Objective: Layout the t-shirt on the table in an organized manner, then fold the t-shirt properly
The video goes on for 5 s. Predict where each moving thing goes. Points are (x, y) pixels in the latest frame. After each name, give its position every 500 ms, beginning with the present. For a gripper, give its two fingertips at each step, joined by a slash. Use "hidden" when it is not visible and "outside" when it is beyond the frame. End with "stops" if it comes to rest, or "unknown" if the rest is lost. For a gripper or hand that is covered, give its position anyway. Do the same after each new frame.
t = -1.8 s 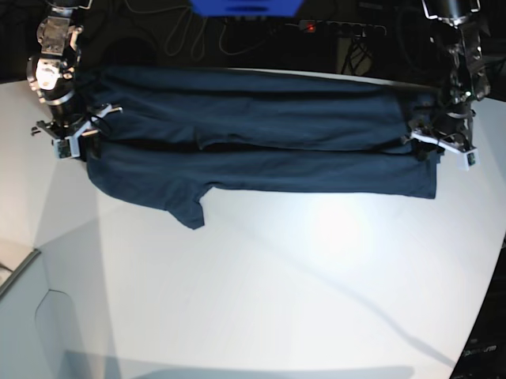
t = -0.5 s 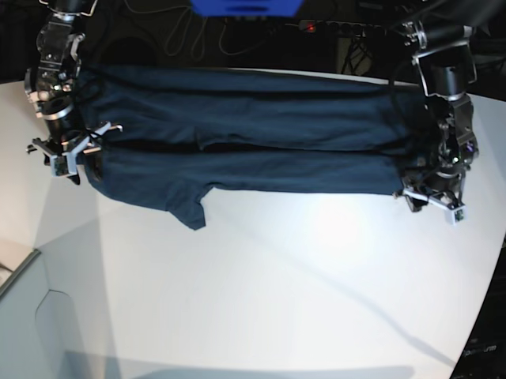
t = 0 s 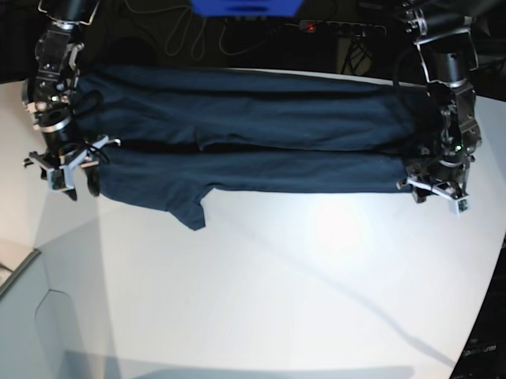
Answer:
dark blue t-shirt: (250, 134) (250, 134) (251, 135) (252, 135) (255, 147) (257, 157) (256, 154) (254, 138) (253, 131) stops
robot's left gripper: (435, 191)/(418, 198) (428, 194)/(426, 194) (429, 196)/(427, 197) (429, 196)/(427, 197) (431, 209)/(430, 210) (438, 246)/(436, 246) (438, 254)/(437, 254) (453, 209)/(452, 210) (447, 176)/(445, 177) (447, 170)/(446, 171) (446, 157)/(445, 158)
robot's right gripper: (96, 194)/(77, 197) (101, 215)/(82, 218) (124, 205)/(104, 211) (129, 194)/(108, 199) (121, 210)/(120, 210) (93, 252)/(91, 252) (97, 237)/(96, 237) (94, 188)/(92, 189) (97, 148)/(95, 148) (106, 132)/(105, 132) (109, 126)/(108, 127)

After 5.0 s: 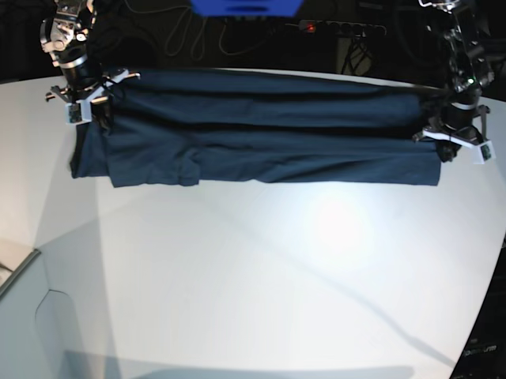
robot's left gripper: (446, 157)/(445, 158) (447, 157)/(446, 158) (445, 146)/(444, 147) (452, 144)/(439, 150) (458, 147)/(445, 153) stops
robot's right gripper: (109, 126)/(108, 127) (109, 126)/(108, 127) (108, 125)/(106, 125) (109, 122)/(107, 123) (108, 122)/(105, 123) (108, 143)/(88, 146) (117, 184)/(97, 187) (128, 186)/(107, 190) (131, 180)/(111, 184) (113, 192)/(112, 192) (115, 155)/(114, 156)

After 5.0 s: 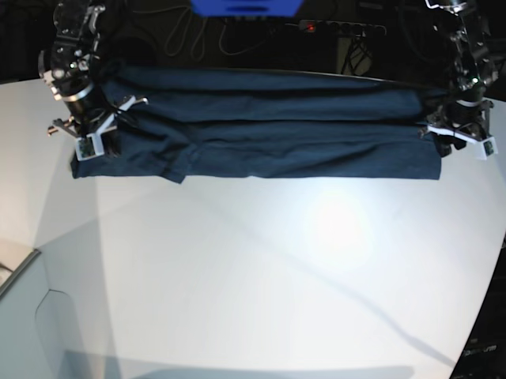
dark blue t-shirt: (253, 125) (253, 125) (253, 125) (254, 126) (255, 126) (256, 127) (257, 130) (257, 131) (257, 134) (257, 137) (253, 141)
robot's left gripper: (457, 147)/(443, 153) (457, 148)/(443, 154) (458, 147)/(445, 153) (466, 148)/(436, 159) (461, 126)/(429, 139) (455, 126)/(429, 137) (440, 138)/(430, 142) (434, 142)/(431, 143) (440, 161)/(437, 162) (440, 161)/(437, 162) (434, 180)/(431, 180)
robot's right gripper: (115, 155)/(114, 156) (97, 139)/(96, 140) (105, 127)/(104, 127) (108, 126)/(102, 127) (111, 129)/(100, 130) (112, 132)/(101, 134) (112, 137)/(102, 139) (112, 137)/(102, 139) (107, 153)/(96, 155) (128, 146)/(116, 147) (137, 141)/(125, 141)

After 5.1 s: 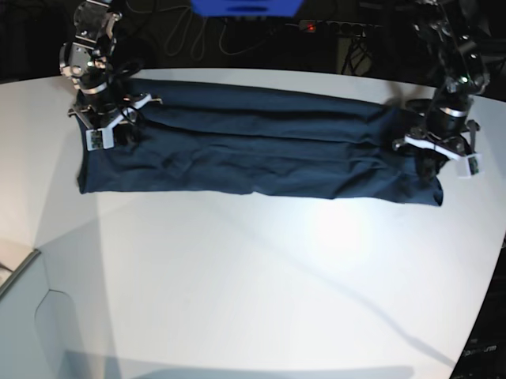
dark blue t-shirt: (252, 141) (234, 141) (221, 141) (215, 140) (214, 140) stops
robot's left gripper: (426, 176)/(423, 177) (345, 185)/(341, 185) (281, 161)/(277, 160) (261, 168)/(258, 167) (252, 161)/(248, 160) (242, 162)/(239, 160) (242, 162)/(239, 160) (242, 158)/(238, 156) (241, 159)/(238, 158) stops

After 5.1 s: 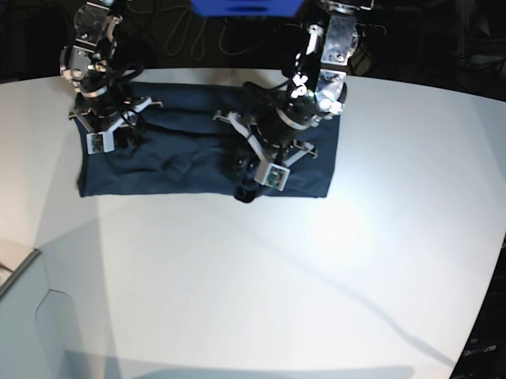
robot's left gripper: (241, 162)/(237, 161) (230, 168)/(226, 166) (226, 169)/(222, 167) (224, 173)/(213, 168) (222, 176)/(197, 165) (276, 176)/(250, 168) (226, 141)/(203, 129) (209, 150)/(185, 134) (280, 181)/(255, 174) (389, 166)/(368, 170) (397, 156)/(377, 160)
robot's right gripper: (137, 144)/(126, 145) (137, 144)/(126, 145) (137, 150)/(126, 151) (136, 150)/(125, 151) (136, 150)/(125, 151) (136, 150)/(125, 151) (136, 150)/(125, 151) (135, 149)/(124, 150) (128, 161)/(115, 162) (132, 153)/(108, 156) (125, 152)/(101, 154)

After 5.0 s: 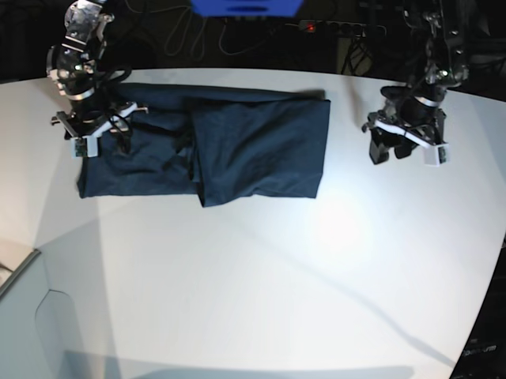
robot's left gripper: (397, 156)/(377, 160) (396, 145)/(376, 150) (396, 146)/(376, 151) (396, 146)/(377, 151) (396, 147)/(377, 151) (397, 151)/(377, 156) (397, 151)/(377, 155) (416, 153)/(396, 158) (415, 152)/(395, 157) (414, 148)/(394, 153) (414, 146)/(395, 151)
robot's right gripper: (125, 152)/(101, 154) (123, 155)/(94, 157) (105, 153)/(76, 153) (108, 146)/(79, 145) (110, 149)/(82, 147) (113, 152)/(88, 149) (96, 187)/(68, 185) (187, 190)/(177, 194) (234, 188)/(225, 192) (273, 185)/(265, 191) (256, 178)/(249, 183)

